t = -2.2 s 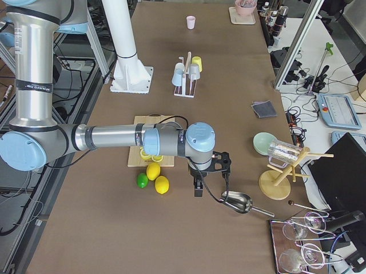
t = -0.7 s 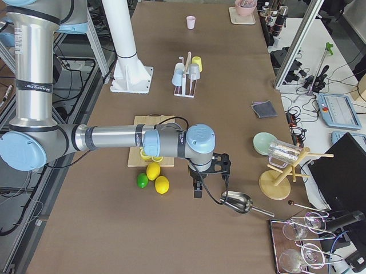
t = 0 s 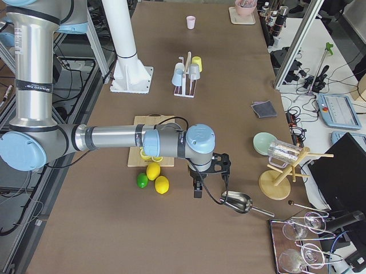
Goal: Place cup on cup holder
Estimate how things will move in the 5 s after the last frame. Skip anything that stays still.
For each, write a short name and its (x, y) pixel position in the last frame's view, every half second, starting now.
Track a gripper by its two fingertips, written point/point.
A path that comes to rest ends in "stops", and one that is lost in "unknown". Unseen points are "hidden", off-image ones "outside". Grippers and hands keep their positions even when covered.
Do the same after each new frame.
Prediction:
robot's left gripper: outside outside outside outside/(205, 2) (208, 3)/(201, 9) (203, 7)/(194, 11) (200, 11)/(191, 14) (199, 13)/(189, 15) (196, 19)/(186, 20) (193, 21)/(184, 21) (196, 20)/(186, 20)
robot's right gripper: (198, 173)/(198, 193) (198, 172)/(198, 193) (199, 172)/(199, 192) (205, 165)/(206, 185) (214, 150)/(219, 169) (215, 140)/(221, 157) (217, 130)/(225, 145) (217, 121)/(225, 134) (213, 113)/(223, 124) (206, 112)/(217, 121) (197, 111)/(208, 119)

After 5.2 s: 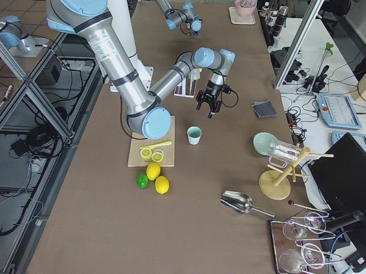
robot's right gripper: (198, 111)/(209, 118) (200, 116)/(212, 123) (200, 119)/(211, 127) (197, 121)/(209, 129) (194, 123)/(205, 131) (192, 126)/(204, 134) (189, 129)/(201, 137) (187, 131)/(199, 139) (187, 132)/(199, 140) stops

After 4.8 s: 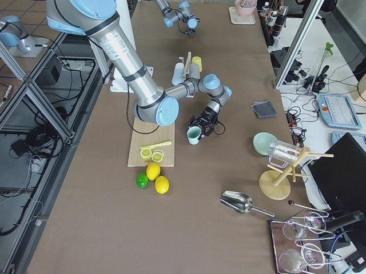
mint green cup: (194, 135) (196, 130) (200, 121) (204, 112) (206, 107) hidden hidden hidden hidden hidden hidden
pink cup: hidden hidden hidden hidden hidden hidden (211, 13) (212, 14) (214, 16) (215, 18) (216, 19)
robot's left gripper: (194, 20)/(185, 20) (194, 20)/(185, 20) (194, 21)/(185, 21) (194, 21)/(187, 21) (199, 15)/(192, 16) (204, 10)/(197, 12) (212, 11)/(205, 14) (216, 11)/(208, 14) (217, 17)/(209, 20) (218, 19)/(211, 23) (219, 21)/(212, 26)
robot's right gripper: (188, 134)/(197, 140) (191, 130)/(200, 135) (193, 120)/(203, 125) (197, 112)/(207, 118) (204, 100)/(214, 106) (209, 84)/(218, 90) (212, 76)/(222, 81) (218, 78)/(227, 83) (219, 70)/(230, 76) (209, 67)/(219, 71) (199, 67)/(210, 69)

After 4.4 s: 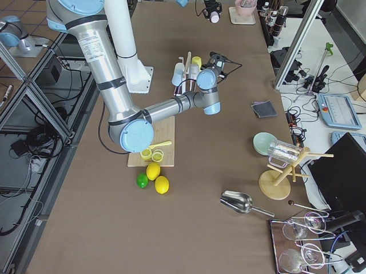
mint green cup: hidden hidden hidden hidden hidden (198, 62) (197, 63) (197, 65) (196, 66) (196, 67) (195, 73)
pink cup: (214, 17) (215, 19) (212, 22) (201, 28) (191, 30) (181, 32) (180, 39) (179, 45) (177, 49) (178, 51) (179, 53)
robot's left gripper: (218, 19)/(210, 23) (219, 21)/(212, 25) (218, 23)/(211, 28) (204, 32)/(195, 36) (189, 33)/(180, 35) (185, 36)/(175, 38) (184, 44)/(174, 46) (183, 50)/(173, 51) (180, 55)/(171, 56) (182, 55)/(173, 57) (183, 56)/(174, 58)
robot's right gripper: (211, 68)/(222, 72) (201, 68)/(212, 70) (196, 65)/(207, 66) (193, 64)/(204, 65) (195, 65)/(205, 66) (194, 64)/(204, 66) (194, 65)/(203, 67) (192, 65)/(202, 68) (191, 67)/(201, 70) stops

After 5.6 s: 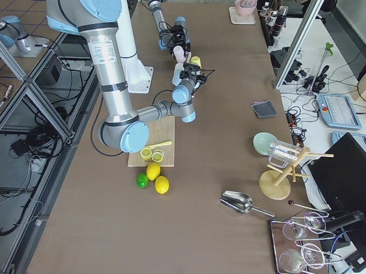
robot's left gripper: (184, 58)/(174, 60) (184, 58)/(174, 60) (184, 59)/(175, 60) (186, 57)/(173, 60) (186, 57)/(173, 59) (188, 51)/(175, 54) (195, 47)/(182, 50) (206, 44)/(194, 48) (211, 34)/(201, 40) (210, 20)/(203, 25) (204, 1)/(202, 6)
robot's right gripper: (189, 71)/(203, 74) (188, 92)/(203, 98) (194, 116)/(206, 128) (209, 148)/(215, 164) (209, 176)/(211, 196) (201, 187)/(198, 208) (200, 186)/(198, 208) (199, 188)/(196, 209) (197, 184)/(194, 205) (200, 181)/(198, 202) (202, 179)/(200, 200)

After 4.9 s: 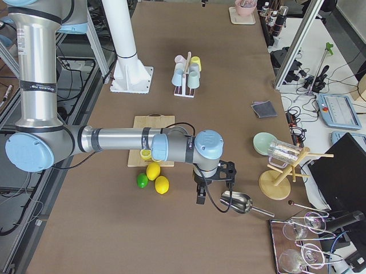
robot's left gripper: (205, 3)/(202, 8) outside stops

